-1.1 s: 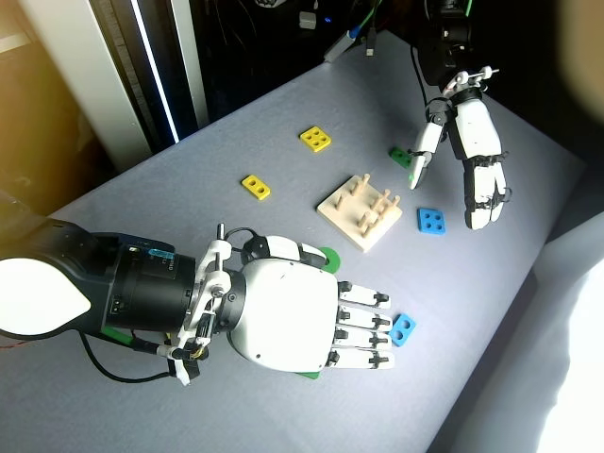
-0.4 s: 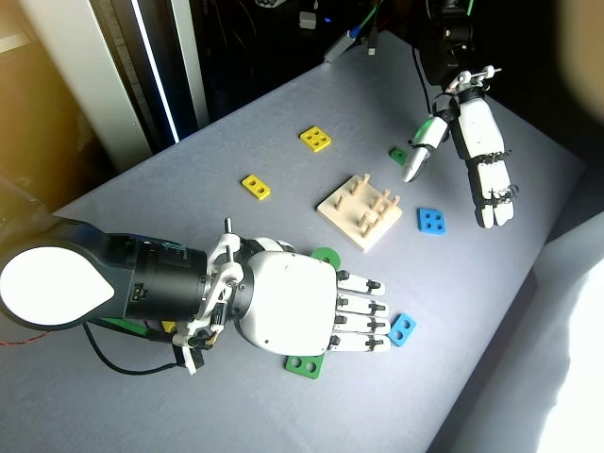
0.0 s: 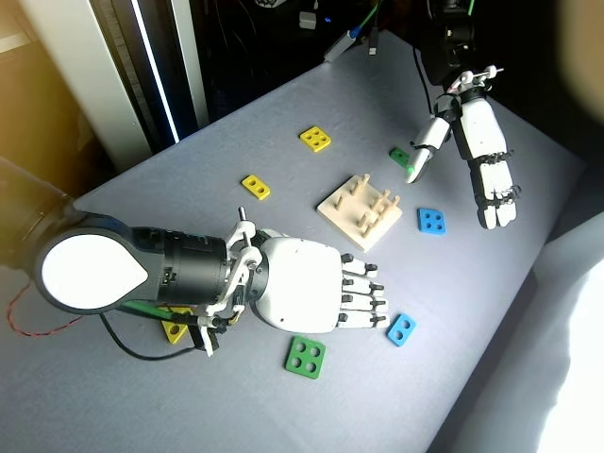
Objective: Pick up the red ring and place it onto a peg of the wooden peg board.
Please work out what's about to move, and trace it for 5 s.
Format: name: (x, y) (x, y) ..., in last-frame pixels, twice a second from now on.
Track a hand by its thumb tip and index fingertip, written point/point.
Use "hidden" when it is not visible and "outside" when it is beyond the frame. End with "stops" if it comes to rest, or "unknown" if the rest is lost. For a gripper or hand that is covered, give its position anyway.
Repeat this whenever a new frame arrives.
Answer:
left robot hand: (308, 262)/(375, 272) (312, 261)/(362, 266) (313, 261)/(349, 264) (313, 261)/(341, 261) (315, 259)/(340, 258) (323, 245)/(348, 244) (331, 232)/(356, 229) (341, 200)/(365, 194) (351, 165)/(374, 156) (352, 165)/(373, 156) (354, 171)/(375, 162)
right robot hand: (409, 181)/(489, 227) (411, 182)/(492, 228) (413, 183)/(494, 228) (414, 184)/(495, 228) (415, 184)/(496, 228) (416, 184)/(496, 228) (417, 184)/(497, 228) stops

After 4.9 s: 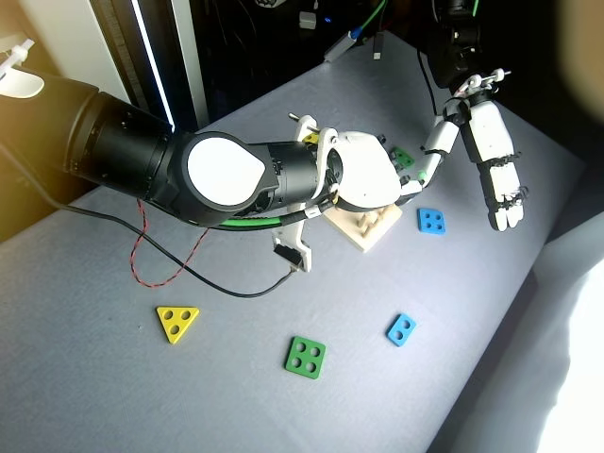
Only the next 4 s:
left robot hand: (354, 171)/(375, 161) (353, 174)/(374, 164) (352, 176)/(373, 167) (351, 181)/(373, 172) (350, 185)/(373, 176) (342, 189)/(373, 181) (329, 183)/(381, 171) (302, 139)/(420, 107) (274, 94)/(458, 43)
right robot hand: (421, 186)/(500, 229) (421, 186)/(501, 230) (421, 186)/(501, 230) (421, 186)/(502, 230) (421, 186)/(502, 230) (424, 185)/(505, 228) (425, 181)/(502, 222) (420, 169)/(481, 203) (415, 156)/(459, 185)

